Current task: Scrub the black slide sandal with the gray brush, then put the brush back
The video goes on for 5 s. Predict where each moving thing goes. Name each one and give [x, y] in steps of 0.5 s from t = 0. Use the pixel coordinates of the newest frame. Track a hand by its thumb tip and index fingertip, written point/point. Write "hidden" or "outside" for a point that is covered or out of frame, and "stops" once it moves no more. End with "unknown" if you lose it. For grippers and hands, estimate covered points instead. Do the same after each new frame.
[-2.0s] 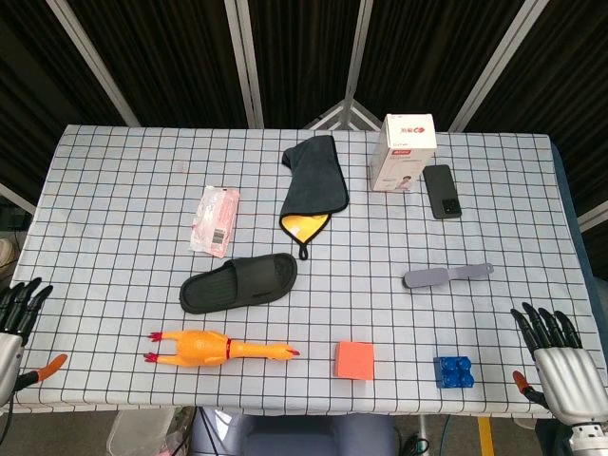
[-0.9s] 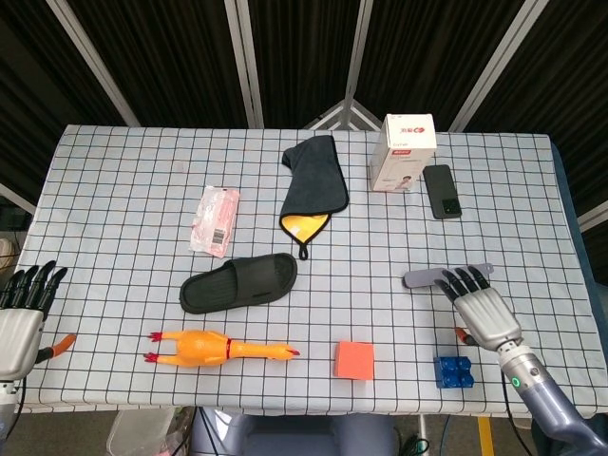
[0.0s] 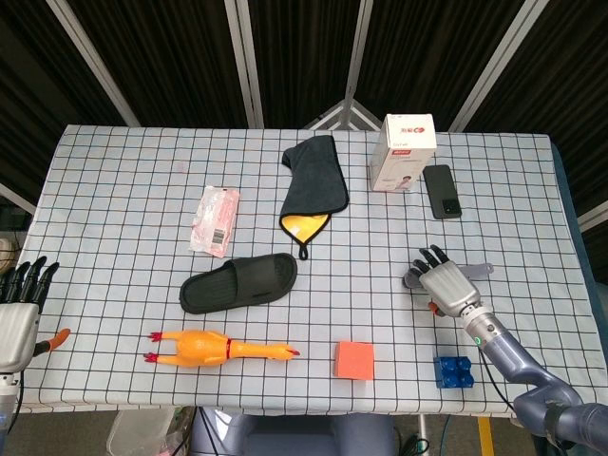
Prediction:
gray brush: [447, 276] [443, 269] [447, 272] [447, 272] [447, 272] [447, 271] [440, 276] [420, 272] [382, 266] [352, 258] [327, 260]
left robot hand: [68, 331]/[58, 264] [63, 329]/[50, 262] [63, 330]/[49, 263] [64, 330]/[52, 264] [66, 331]/[54, 265] [67, 332]/[56, 265] [70, 333]/[61, 266] [87, 331]/[86, 269] [127, 315]/[141, 270] [163, 310]/[186, 275] [183, 309]/[206, 276]
right robot hand: [430, 303]/[410, 270] [421, 294]/[399, 264] [423, 292]/[402, 262] [423, 291]/[406, 263] [421, 292]/[404, 264] [423, 292]/[407, 265] [414, 294]/[399, 267] [396, 293]/[378, 269] [362, 289]/[342, 265] [333, 282]/[313, 257] [304, 283]/[288, 258]

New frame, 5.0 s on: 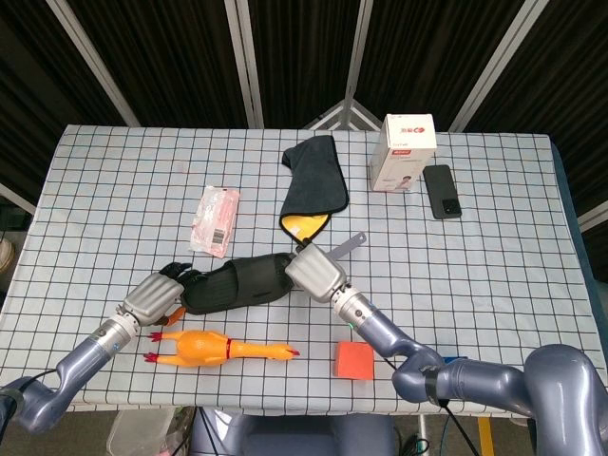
gray brush: [327, 260] [308, 271] [297, 265] [298, 261] [296, 264] [279, 270] [291, 266] [290, 270] [282, 277] [286, 276] [295, 269]
left robot hand: [183, 309]/[206, 276] [190, 314]/[214, 284] [192, 315]/[216, 285] [193, 315]/[216, 286] [193, 314]/[216, 285] [191, 314]/[214, 285] stops
right robot hand: [304, 283]/[288, 258] [281, 299]/[263, 276] [270, 292]/[251, 270] [271, 287]/[250, 266] [268, 291]/[248, 271] [251, 300]/[230, 278] [262, 292]/[242, 271] [261, 295]/[240, 275] [253, 304]/[234, 284] [258, 302]/[239, 281] [268, 294]/[248, 272]

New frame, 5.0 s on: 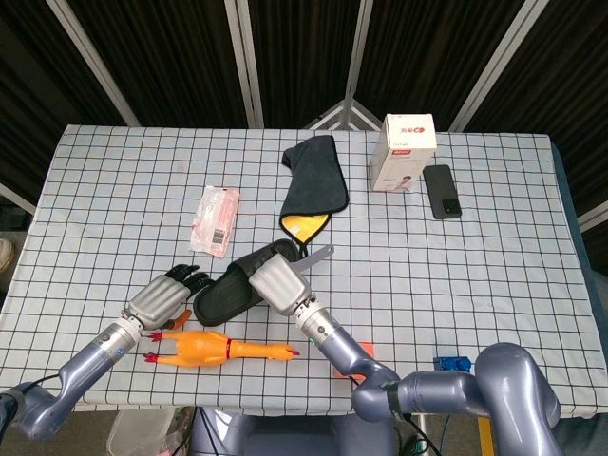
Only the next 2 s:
gray brush: [295, 269] [336, 263] [417, 276] [426, 280] [431, 285]
left robot hand: [189, 311]/[213, 280] [165, 310]/[187, 258] [77, 327]/[67, 256] [76, 329]/[65, 260] [76, 331]/[64, 263]
right robot hand: [268, 294]/[248, 272] [310, 286]/[292, 264] [386, 294]/[372, 270] [394, 297]/[380, 274] [393, 299]/[373, 266]

